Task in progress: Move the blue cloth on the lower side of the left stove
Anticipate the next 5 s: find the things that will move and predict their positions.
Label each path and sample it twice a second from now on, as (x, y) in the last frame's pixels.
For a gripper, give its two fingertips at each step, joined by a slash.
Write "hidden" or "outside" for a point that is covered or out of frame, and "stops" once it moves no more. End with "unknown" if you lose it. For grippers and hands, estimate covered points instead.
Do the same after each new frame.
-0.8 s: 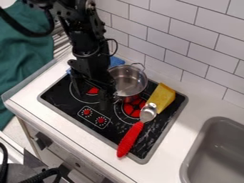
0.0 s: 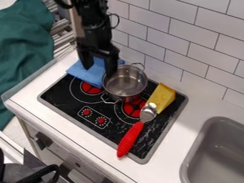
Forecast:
blue cloth: (95, 68) (95, 68) (95, 68) (95, 68) (94, 68) (94, 69) (93, 69) (88, 70) (78, 79) (69, 98) (69, 104)
black robot gripper: (87, 69)/(110, 76) (84, 58)/(105, 65) (80, 64)/(101, 72) (79, 71)/(99, 80) (78, 72)/(98, 81) (77, 73)/(97, 82) (75, 73)/(96, 82) (69, 75)/(90, 83) (57, 86)/(79, 93) (46, 106)/(70, 113) (42, 94)/(67, 101)

